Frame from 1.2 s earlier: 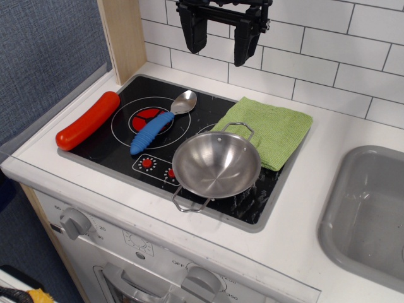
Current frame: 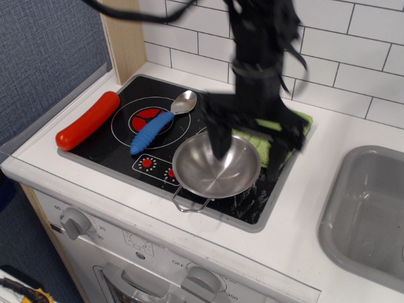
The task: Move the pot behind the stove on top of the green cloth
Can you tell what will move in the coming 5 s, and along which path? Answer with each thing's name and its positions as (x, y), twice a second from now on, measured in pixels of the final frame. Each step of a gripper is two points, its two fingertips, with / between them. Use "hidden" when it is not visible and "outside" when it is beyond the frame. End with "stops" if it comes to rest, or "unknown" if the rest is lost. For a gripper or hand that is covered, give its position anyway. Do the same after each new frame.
steel pot with two handles: (217, 165) (217, 165) (218, 160) (220, 146) (224, 135) (232, 127) (239, 119) (245, 113) (254, 116) stops
black robot gripper: (219, 158)/(273, 175) (230, 178)/(272, 196) (239, 181)/(270, 197) (244, 157)/(264, 167) (250, 140)/(263, 146) (257, 133)/(270, 140) (265, 126)/(276, 133) (271, 122)/(282, 129) (271, 131)/(292, 138) (253, 103)/(295, 117) (248, 100)/(294, 118)

